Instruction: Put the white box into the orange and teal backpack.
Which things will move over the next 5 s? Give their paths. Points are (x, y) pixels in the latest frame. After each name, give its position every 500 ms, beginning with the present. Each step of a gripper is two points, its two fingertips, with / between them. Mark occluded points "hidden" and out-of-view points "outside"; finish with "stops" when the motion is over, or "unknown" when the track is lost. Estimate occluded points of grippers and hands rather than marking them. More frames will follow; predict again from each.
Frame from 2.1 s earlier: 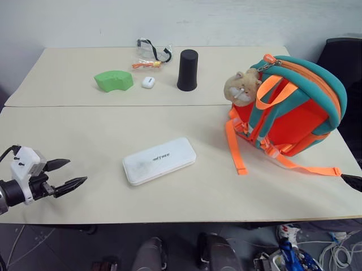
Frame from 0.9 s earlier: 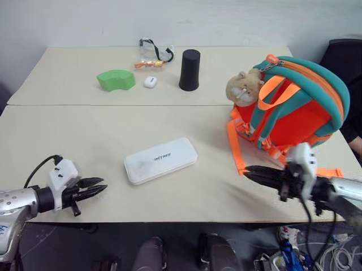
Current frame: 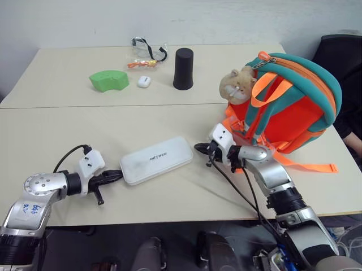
white flat box: (157, 160) (154, 157) (149, 155) (150, 155) (151, 154) (153, 148) (154, 142) (158, 135) (162, 126) (152, 110) (146, 93)
orange and teal backpack: (290, 107) (290, 107) (290, 107) (290, 107) (290, 107) (290, 107) (290, 107) (290, 107) (289, 107) (286, 106) (280, 121)
beige plush hamster keychain: (242, 88) (242, 88) (242, 88) (242, 88) (242, 88) (242, 88) (242, 88) (242, 88) (242, 87) (238, 86) (229, 112)
left gripper: (123, 176)/(122, 172) (119, 167)/(118, 164) (113, 159)/(111, 157) (111, 155)/(105, 154) (135, 149)/(130, 151) (147, 145)/(143, 146) (144, 140)/(141, 142) (144, 136)/(141, 138) (148, 129)/(145, 132) (141, 115)/(138, 118) (137, 96)/(134, 100)
right gripper: (194, 147)/(195, 145) (191, 151)/(192, 149) (190, 155)/(191, 154) (188, 151)/(189, 149) (187, 151)/(188, 150) (189, 156)/(191, 154) (203, 159)/(206, 156) (251, 150)/(264, 142) (246, 120)/(266, 118) (237, 120)/(243, 120) (239, 150)/(243, 148)

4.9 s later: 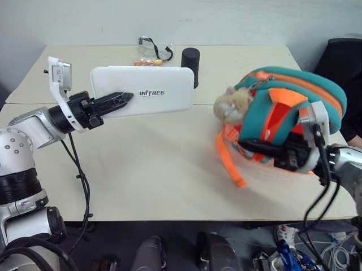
white flat box: (143, 91) (162, 97) (171, 104) (182, 117) (209, 117) (236, 135) hidden hidden hidden hidden hidden
orange and teal backpack: (284, 116) (262, 142) (264, 146) (264, 143) (262, 141) (261, 143) (257, 143) (256, 140) (254, 136) (253, 135) (251, 137)
beige plush hamster keychain: (232, 106) (219, 139) (219, 143) (222, 147) (221, 143) (213, 146) (209, 151) (210, 147) (209, 141) (209, 136) (189, 106)
left gripper: (134, 94)/(131, 98) (150, 103)/(147, 106) (157, 111)/(154, 111) (166, 124)/(165, 119) (196, 125)/(195, 120) (225, 139)/(225, 133) (210, 151)/(221, 123) (205, 153)/(210, 119) (207, 154)/(208, 120) (207, 143)/(205, 123) (186, 108)/(184, 92)
right gripper: (238, 142)/(242, 141) (245, 180)/(249, 177) (238, 181)/(243, 179) (242, 176)/(246, 174) (239, 178)/(244, 176) (234, 182)/(239, 181) (230, 180)/(235, 178) (227, 174)/(232, 173) (225, 169)/(229, 168) (223, 168)/(228, 167) (226, 171)/(230, 170)

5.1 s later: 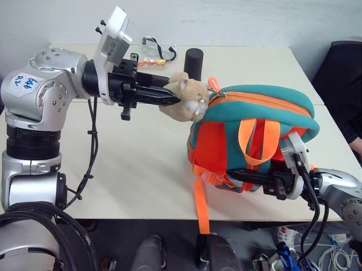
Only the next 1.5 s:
beige plush hamster keychain: (184, 98) (161, 129) (161, 141) (163, 147)
left gripper: (181, 100)/(179, 84) (159, 131)/(158, 118) (159, 146)/(157, 132) (162, 155)/(159, 138)
right gripper: (226, 172)/(231, 171) (227, 169)/(231, 168) (234, 170)/(248, 163) (241, 171)/(265, 159)

